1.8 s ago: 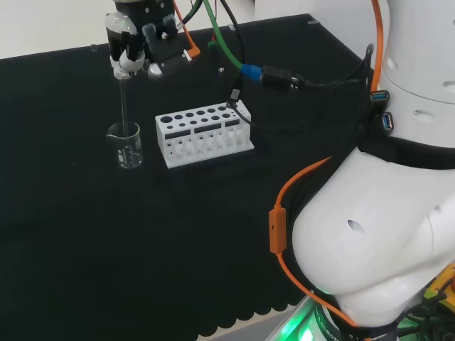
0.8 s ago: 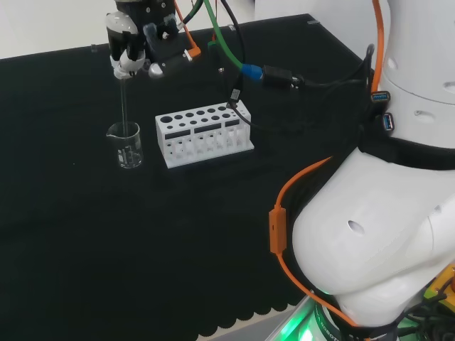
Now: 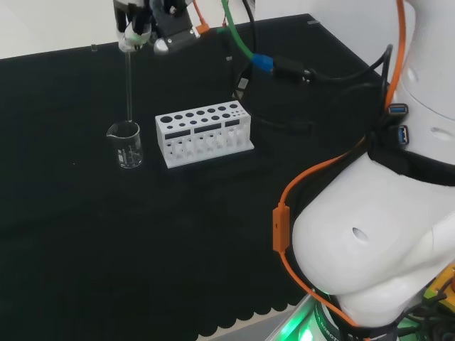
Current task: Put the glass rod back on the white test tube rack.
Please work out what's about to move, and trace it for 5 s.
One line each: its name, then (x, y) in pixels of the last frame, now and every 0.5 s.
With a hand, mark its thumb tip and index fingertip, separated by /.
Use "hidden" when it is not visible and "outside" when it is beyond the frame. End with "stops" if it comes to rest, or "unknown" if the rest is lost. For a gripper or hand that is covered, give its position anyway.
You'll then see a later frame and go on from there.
glass rod: (129, 78) (151, 60) (175, 51) (191, 53) (195, 59) (191, 62) (189, 67) (189, 74) (192, 74) stops
robot hand: (123, 40)/(127, 48) (148, 22)/(153, 29) (174, 13)/(178, 20) (190, 16)/(194, 23) (194, 22)/(197, 30) (190, 26)/(194, 34) (186, 31)/(190, 39) (186, 38)/(190, 46) (190, 38)/(193, 46) (190, 34)/(193, 42) (191, 33)/(194, 41)

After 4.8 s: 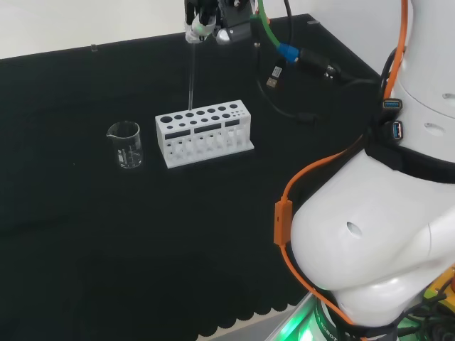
glass rod: (192, 70) (194, 73) (195, 78) (193, 85) (190, 92) (189, 93) (188, 94) stops
robot hand: (190, 32)/(193, 40) (193, 36)/(196, 43) (194, 40)/(198, 48) (190, 49)/(194, 56) (186, 56)/(191, 63) (184, 57)/(189, 64) (183, 57)/(188, 65) (183, 58)/(188, 66) (181, 59)/(186, 67) (180, 57)/(186, 65) (180, 61)/(186, 69)

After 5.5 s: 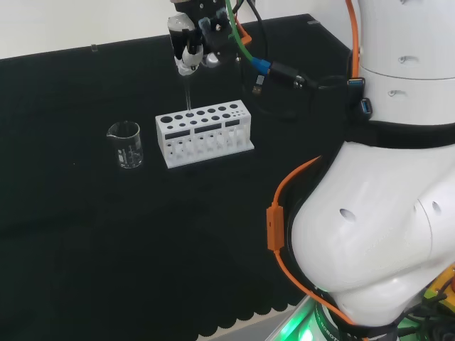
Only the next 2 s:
robot hand: (179, 63)/(186, 71) (180, 58)/(186, 70) (180, 48)/(184, 69) (183, 36)/(186, 60) (187, 24)/(189, 49)

